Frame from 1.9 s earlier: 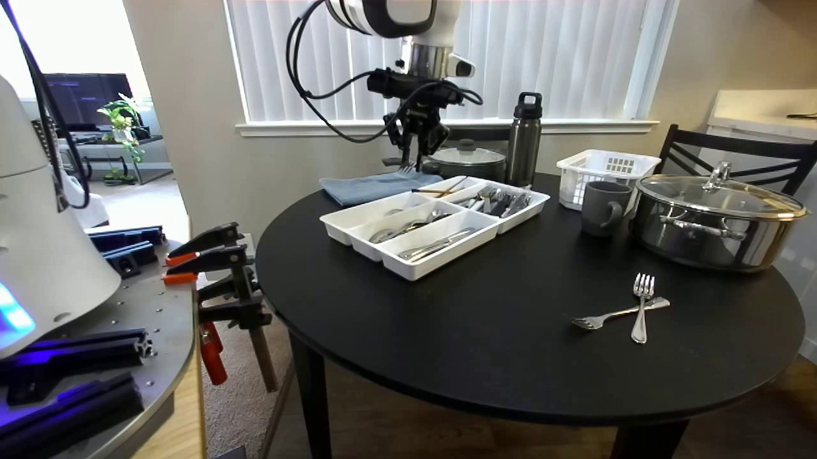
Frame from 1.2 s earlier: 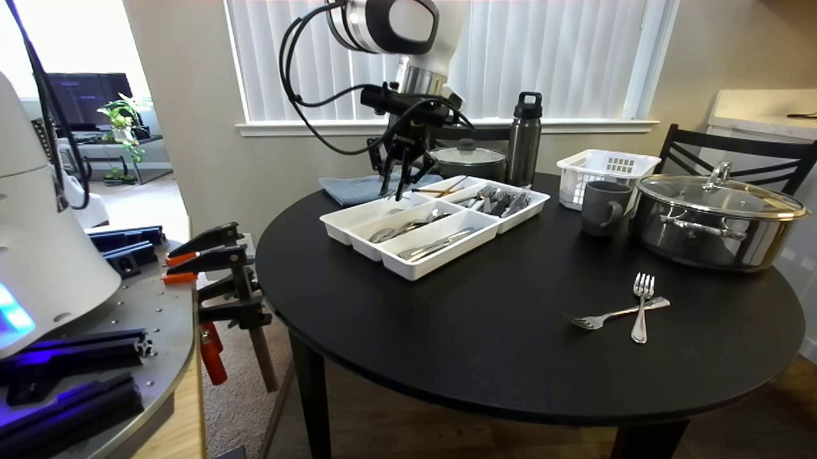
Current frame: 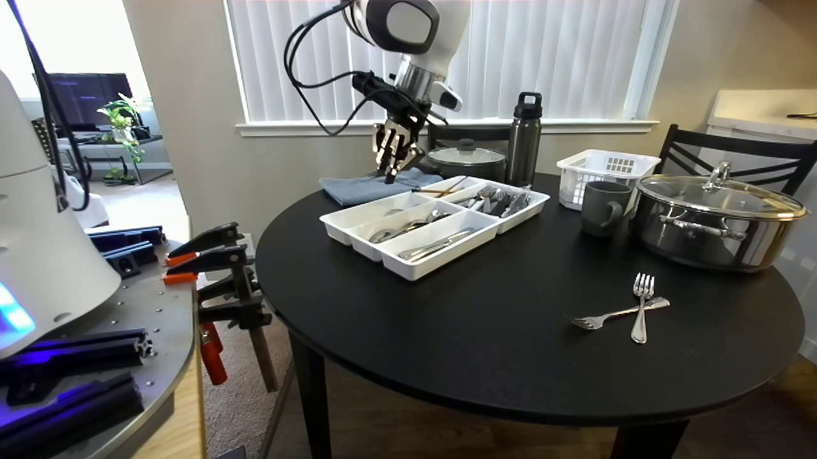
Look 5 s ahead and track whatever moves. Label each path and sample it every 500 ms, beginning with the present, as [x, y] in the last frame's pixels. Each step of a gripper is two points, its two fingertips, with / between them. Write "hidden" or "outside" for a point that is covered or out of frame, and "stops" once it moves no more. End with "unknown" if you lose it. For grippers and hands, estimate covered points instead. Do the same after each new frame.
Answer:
silver fork: [389, 180] [381, 169] [378, 173] [379, 210] [379, 217] stops
silver fork: [620, 312] [620, 312] [620, 312] [620, 312] [620, 312] [620, 312] [620, 312] [620, 312] [620, 312] [620, 312] [591, 279]
silver fork: [641, 307] [641, 307] [641, 307] [641, 307] [641, 307] [641, 307] [641, 307] [641, 307] [641, 307] [641, 307] [618, 281]
gripper: [388, 184]/[380, 178] [379, 172]/[371, 166] [375, 178]/[367, 172] [383, 182]/[365, 169] [442, 165]/[410, 151] [556, 180]/[509, 172] [610, 275]/[557, 252] [626, 319]/[573, 288] [625, 332]/[584, 304] [623, 325]/[606, 312] [582, 292]/[579, 290]

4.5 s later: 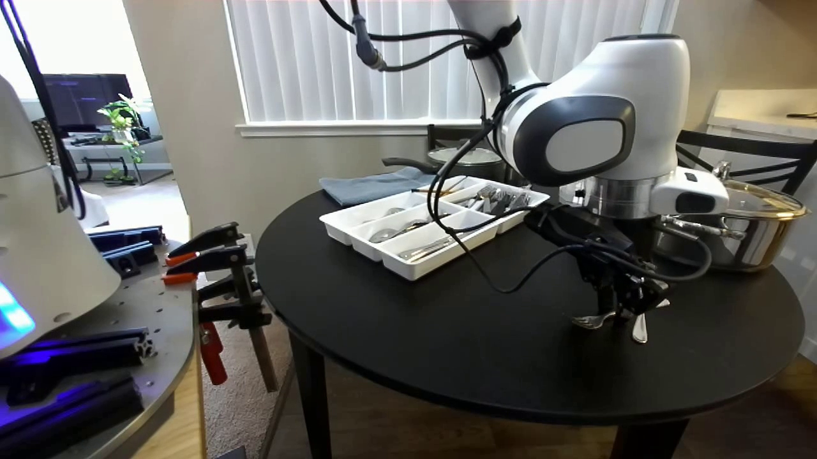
silver fork: [620, 312] [589, 276] [557, 240] [541, 228] [524, 226] [486, 207] [434, 187] [387, 174] [370, 172] [375, 184] [380, 199]
silver fork: [641, 307] [616, 279] [591, 251] [603, 260] [631, 286] stops
gripper: [622, 323]/[606, 312] [577, 288]/[575, 287] [545, 243]/[543, 242] [543, 230]/[541, 229] [524, 233]/[521, 232] [489, 206]/[487, 205] [435, 186]/[433, 185] [386, 174]/[384, 173] [369, 177]/[367, 176] [374, 187]/[373, 186] [388, 199]/[383, 196]

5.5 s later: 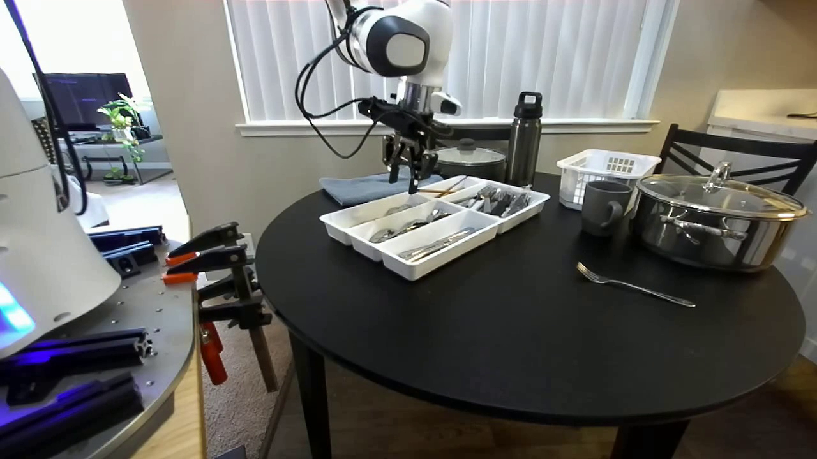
silver fork: [632, 287] [632, 287] [632, 287] [632, 287] [632, 287] [632, 287] [632, 287] [630, 286] [628, 284] [625, 281] [619, 273]
gripper: [410, 194]/[393, 185] [483, 169]/[453, 157] [548, 205]/[518, 187] [574, 242]/[553, 219] [601, 271]/[589, 247] [622, 278]/[616, 254] [632, 304]/[632, 281] [649, 300]/[649, 289] [642, 292]/[642, 292] [637, 290]/[638, 288] [624, 290]/[628, 274]

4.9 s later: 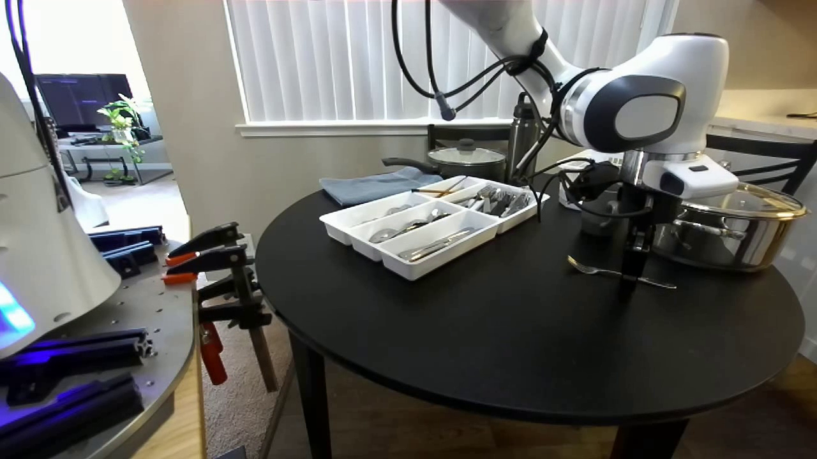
silver fork: [619, 273] [619, 273] [619, 273] [619, 273] [619, 273] [624, 281] [638, 256] [647, 229] [573, 199] [499, 171] [444, 170]
gripper: [629, 291]/[632, 279] [623, 270]/[629, 247] [601, 269]/[608, 245] [593, 282]/[600, 258] [609, 288]/[612, 271] [619, 286]/[619, 280] [619, 284]/[619, 283] [654, 228]/[653, 227] [585, 178]/[584, 177] [498, 173]/[497, 172] [434, 168]/[433, 168]

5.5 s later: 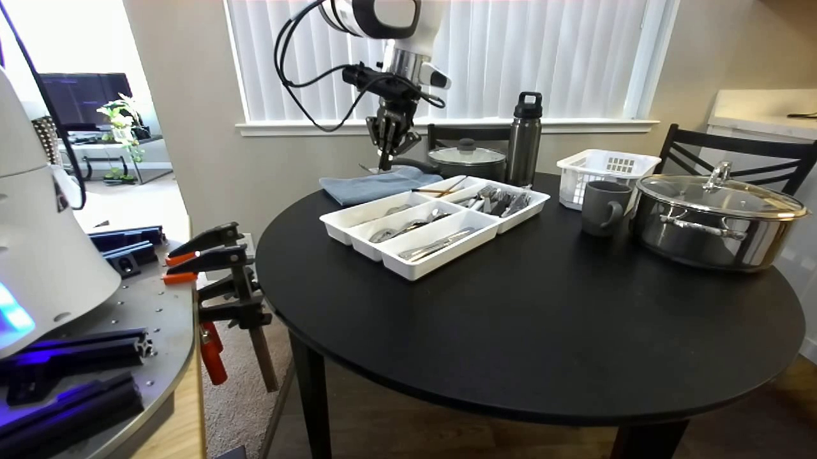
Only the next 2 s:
silver fork: [386, 170] [383, 178] [383, 185] [381, 213] [380, 215]
gripper: [385, 171]/[384, 170] [383, 181]/[381, 180] [383, 188]/[382, 187] [389, 192]/[381, 186] [396, 193]/[378, 179]

